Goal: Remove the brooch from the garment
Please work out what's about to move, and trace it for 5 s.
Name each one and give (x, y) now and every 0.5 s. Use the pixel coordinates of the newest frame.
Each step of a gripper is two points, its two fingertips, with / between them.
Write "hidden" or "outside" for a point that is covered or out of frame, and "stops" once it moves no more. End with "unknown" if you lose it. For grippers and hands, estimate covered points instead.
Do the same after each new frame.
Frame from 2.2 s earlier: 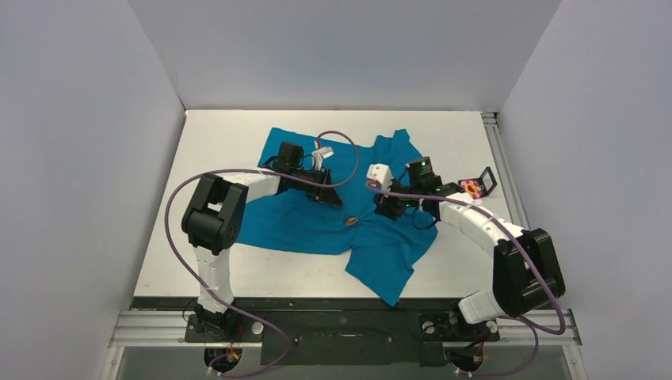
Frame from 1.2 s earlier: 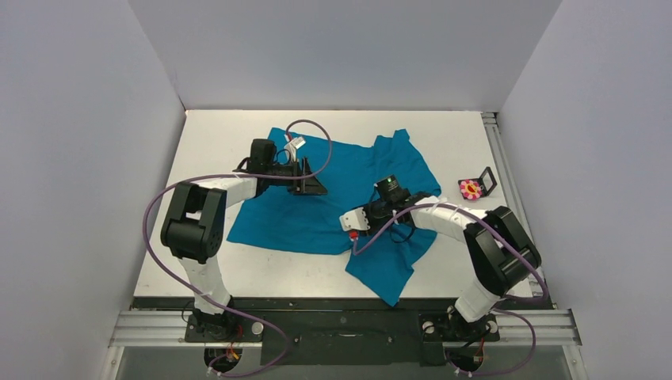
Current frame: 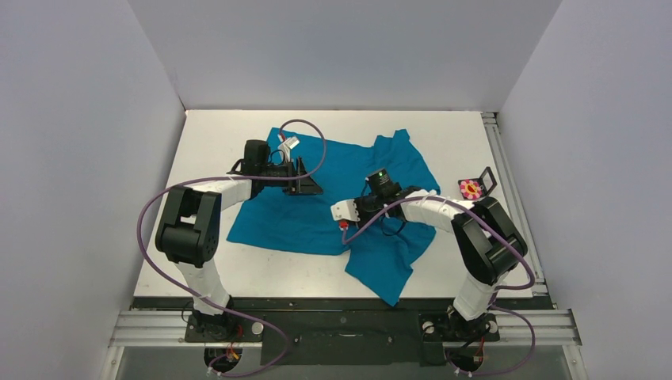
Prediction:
teal T-shirt: (343, 205) (342, 204) (342, 204) (341, 200) (339, 196) stops
robot's left gripper: (317, 192)/(323, 190) (315, 191)/(321, 190) (312, 191)/(319, 189) (307, 190)/(315, 189) (327, 190)/(337, 190) (337, 191)/(345, 188) (341, 184)/(347, 180) (345, 186)/(348, 184) (346, 185)/(348, 184) (338, 191)/(345, 185) (330, 190)/(338, 184)
robot's right gripper: (352, 217)/(350, 212) (348, 213)/(347, 208) (344, 215)/(343, 212) (356, 195)/(357, 193) (353, 179)/(355, 179) (351, 174)/(352, 174) (350, 177)/(351, 177) (350, 178)/(351, 178) (351, 178)/(352, 179) (355, 180)/(356, 180) (360, 190)/(361, 190)

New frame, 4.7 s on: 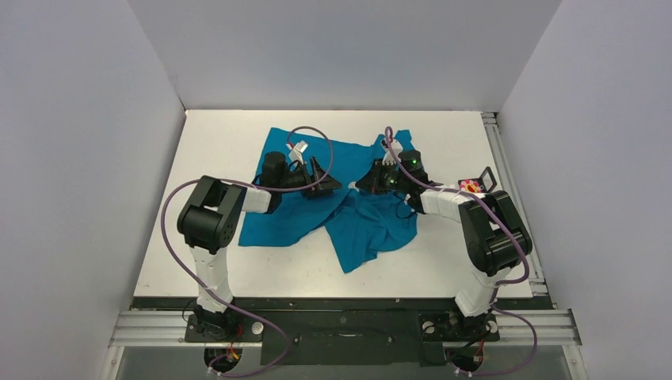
robot's left gripper: (333, 191)/(341, 185) (332, 195)/(341, 190) (341, 188)/(348, 184) (344, 189)/(347, 188) (343, 189)/(345, 188) (343, 186)/(347, 184) (344, 189)/(348, 186) (347, 185)/(348, 184) stops
robot's right gripper: (356, 184)/(358, 184) (357, 188)/(358, 188) (349, 185)/(350, 185) (349, 183)/(351, 183) (352, 183)/(353, 183) (353, 184)/(355, 184) (350, 179)/(351, 179) (350, 179)/(352, 179) (350, 180)/(352, 180) (346, 177)/(348, 178) (345, 175)/(346, 176)

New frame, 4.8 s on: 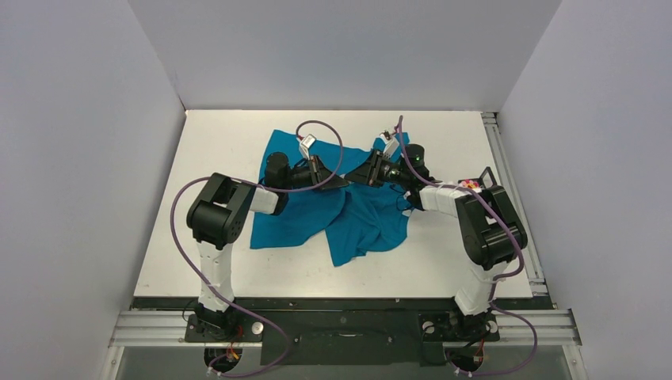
small round brooch: (344, 176) (346, 181) (348, 186) (349, 188) (350, 187) (352, 188) (360, 193) (376, 199) (376, 175) (354, 155) (342, 161)
robot's left gripper: (348, 183)/(348, 183) (341, 186)/(344, 182) (337, 187)/(342, 184) (344, 188)/(349, 186) (347, 190)/(350, 189) (345, 189)/(350, 187) (333, 189)/(341, 184) (321, 186)/(333, 183) (302, 171)/(321, 173) (315, 160)/(320, 160) (332, 166)/(332, 167)
robot's right gripper: (345, 177)/(347, 178) (346, 178)/(347, 178) (350, 184)/(352, 184) (351, 186)/(353, 186) (351, 185)/(353, 186) (352, 185)/(354, 185) (361, 192)/(363, 191) (375, 195)/(377, 194) (387, 167)/(389, 167) (354, 148)/(355, 148) (344, 159)/(345, 159)

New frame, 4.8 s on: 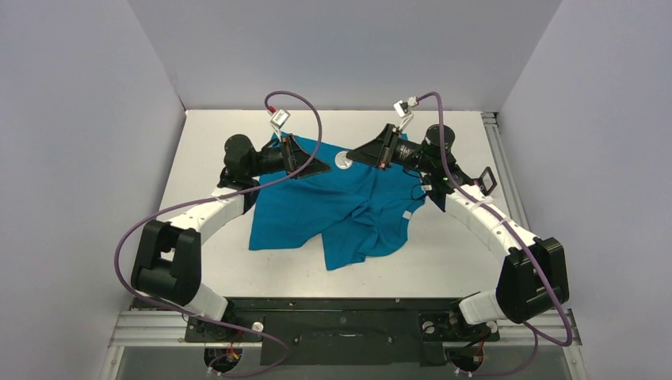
small round brooch: (343, 160) (341, 163) (338, 166) (340, 169) (342, 172) (343, 174) (344, 176) (344, 175) stops
robot's left gripper: (329, 166)/(331, 167) (335, 167)/(335, 168) (333, 166)/(333, 166) (336, 168)/(336, 169) (338, 172)/(338, 172) (339, 173)/(339, 173) (341, 175)/(341, 176) (341, 176)/(341, 176) (334, 170)/(334, 170) stops
robot's right gripper: (347, 154)/(348, 154) (342, 161)/(343, 161) (345, 170)/(350, 168) (342, 182)/(348, 176) (342, 178)/(347, 172) (343, 174)/(345, 172) (344, 176)/(346, 175) (345, 176)/(346, 175) (351, 163)/(356, 160) (346, 168)/(349, 166) (345, 170)/(345, 169)

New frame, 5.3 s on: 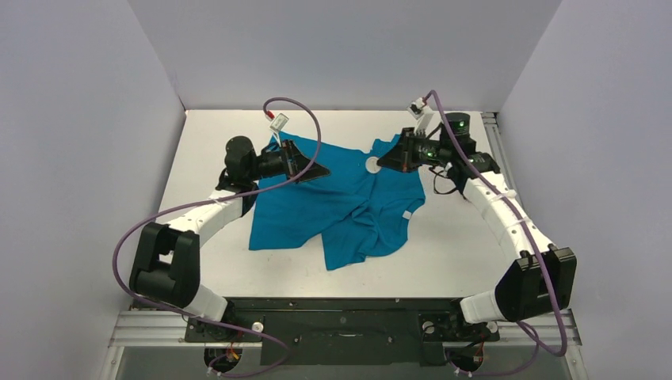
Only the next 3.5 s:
small round brooch: (373, 165) hidden hidden hidden hidden (475, 189) stops
robot's left gripper: (325, 168)/(330, 170) (300, 155)/(321, 158) (296, 166)/(319, 168) (296, 166)/(320, 167) (296, 167)/(320, 168) (296, 167)/(320, 169) (293, 165)/(317, 167) (218, 155)/(243, 148)
robot's right gripper: (378, 162)/(379, 162) (479, 180)/(482, 179) (489, 178)/(492, 177) (481, 178)/(483, 177) (482, 178)/(485, 177) (478, 184)/(484, 180) (466, 174)/(482, 165) (439, 157)/(464, 151)

